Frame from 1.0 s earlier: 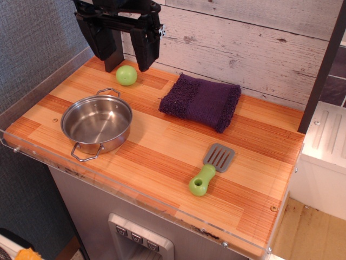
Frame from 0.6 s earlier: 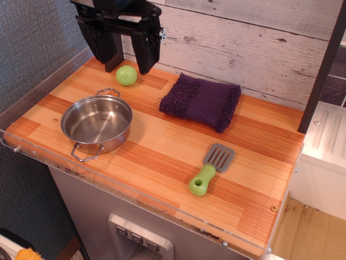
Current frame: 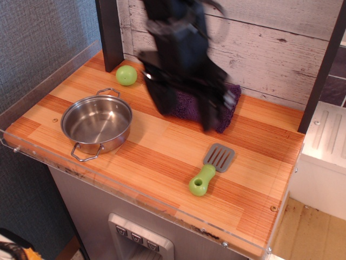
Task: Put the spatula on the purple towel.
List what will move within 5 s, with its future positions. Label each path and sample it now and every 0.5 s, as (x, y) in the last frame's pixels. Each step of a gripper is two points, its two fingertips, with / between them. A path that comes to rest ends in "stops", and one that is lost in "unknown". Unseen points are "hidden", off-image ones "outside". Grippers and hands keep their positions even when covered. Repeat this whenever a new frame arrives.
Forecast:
grey spatula with green handle: (211, 168) (211, 168) (211, 168) (215, 172) (223, 128) (216, 89) (207, 87) (197, 95) stops
black robot gripper: (165, 113)/(208, 130) (187, 159)/(226, 181) (187, 174)/(225, 197) (196, 183)/(219, 197) (207, 140)/(228, 151) (201, 101)/(222, 110) (190, 93)/(215, 101) (177, 92)/(207, 100) (182, 73)/(217, 82) (159, 84)/(195, 95) (143, 85)/(180, 98)

